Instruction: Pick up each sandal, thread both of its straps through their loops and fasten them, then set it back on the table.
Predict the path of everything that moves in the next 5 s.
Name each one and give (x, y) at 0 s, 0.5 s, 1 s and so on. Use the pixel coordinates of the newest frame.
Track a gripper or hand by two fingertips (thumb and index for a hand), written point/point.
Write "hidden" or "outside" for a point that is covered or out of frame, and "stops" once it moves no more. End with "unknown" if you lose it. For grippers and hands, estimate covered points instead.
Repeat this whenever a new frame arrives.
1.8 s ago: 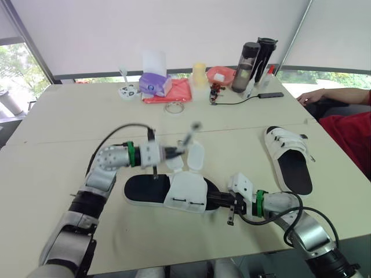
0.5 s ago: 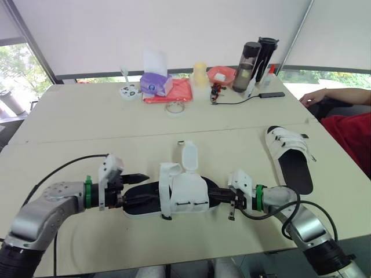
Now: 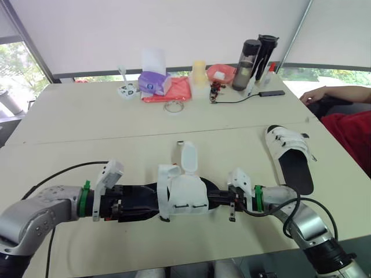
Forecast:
white sandal with black sole: (172, 195) (170, 195) (170, 195) (169, 194) (169, 193) (165, 190) (160, 185) stops
left gripper: (155, 194)/(159, 211) (159, 206)/(163, 209) (165, 203)/(167, 205) (165, 200)/(176, 216) (165, 201)/(174, 212) (162, 198)/(165, 200) (152, 192)/(155, 194) (152, 187)/(154, 189) (157, 180)/(162, 189) (158, 172)/(164, 185) (157, 175)/(164, 190)
right gripper: (205, 194)/(205, 198) (203, 194)/(203, 198) (203, 194)/(203, 198) (202, 194)/(202, 198) (202, 194)/(202, 198) (198, 192)/(198, 196) (191, 188)/(191, 192) stops

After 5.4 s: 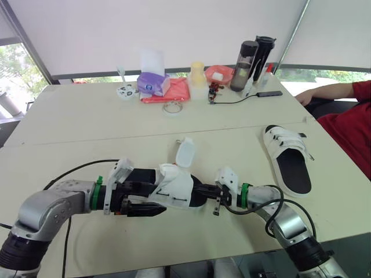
left gripper: (159, 188)/(167, 209) (160, 184)/(164, 190) (168, 161)/(170, 162) (167, 153)/(169, 154) (167, 159)/(170, 161) (172, 167)/(177, 174) (184, 172)/(190, 180) (189, 172)/(192, 173) (176, 160)/(178, 161) (166, 176)/(168, 177) (162, 182)/(164, 183)

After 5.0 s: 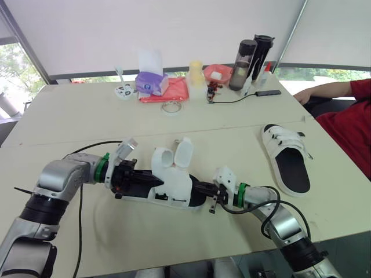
left gripper: (162, 182)/(164, 183) (162, 187)/(164, 188) (163, 192)/(164, 194) (161, 195)/(164, 200) (157, 196)/(164, 207) (153, 197)/(163, 215) (151, 200)/(161, 222) (150, 207)/(157, 230) (155, 207)/(162, 230) (160, 205)/(169, 228) (162, 204)/(172, 226)
right gripper: (192, 184)/(191, 188) (192, 184)/(191, 188) (192, 184)/(191, 188) (192, 183)/(191, 187) (192, 183)/(191, 187) (192, 183)/(191, 187) (192, 182)/(191, 186) (192, 182)/(192, 186) (196, 187)/(196, 191) (198, 192)/(198, 196) (198, 197)/(198, 200)
human hand: (302, 104)/(295, 100) (302, 104)/(295, 100) (302, 104)/(295, 100) (302, 104)/(295, 100) (301, 104)/(294, 100) (301, 104)/(294, 100) (300, 104)/(293, 100) (301, 105)/(294, 100) (309, 105)/(302, 101) stops

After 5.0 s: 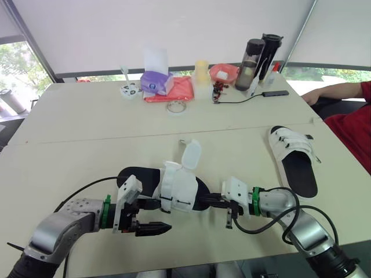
white sandal with black sole: (163, 185) (166, 186) (161, 185) (160, 187) (161, 186) (163, 182) (165, 179) (168, 176) (169, 176) (162, 181) (160, 182)
left gripper: (162, 204)/(172, 226) (169, 215)/(172, 218) (169, 213)/(172, 216) (172, 215)/(174, 218) (166, 218)/(169, 221) (167, 200)/(170, 203) (176, 168)/(178, 170) (166, 157)/(169, 159) (148, 163)/(154, 169) (154, 187)/(164, 203) (151, 169)/(156, 184)
right gripper: (198, 197)/(198, 200) (202, 205)/(203, 208) (191, 202)/(192, 205) (192, 186)/(191, 190) (192, 182)/(192, 186) (193, 183)/(192, 187) (193, 183)/(193, 187) (197, 189)/(197, 192) (201, 196)/(201, 198) (198, 192)/(198, 195) (197, 190)/(197, 193)
human hand: (310, 105)/(303, 100) (312, 106)/(305, 101) (303, 105)/(296, 101) stops

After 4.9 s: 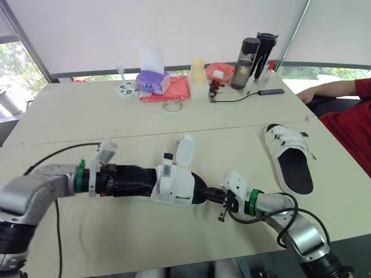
left gripper: (149, 172)/(154, 188) (158, 156)/(163, 170) (164, 150)/(169, 160) (171, 145)/(174, 150) (175, 140)/(177, 142) (170, 137)/(172, 138) (166, 138)/(170, 140) (162, 139)/(169, 142) (158, 140)/(168, 145) (171, 135)/(178, 140) (183, 146)/(191, 152)

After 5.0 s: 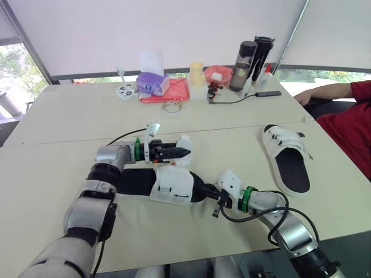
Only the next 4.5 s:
left gripper: (183, 146)/(191, 152) (192, 126)/(194, 127) (190, 141)/(192, 143) (190, 151)/(187, 158) (179, 142)/(177, 160) (155, 131)/(166, 155) (168, 152)/(179, 173) (182, 172)/(193, 190) (189, 168)/(195, 175) (188, 173)/(191, 174)

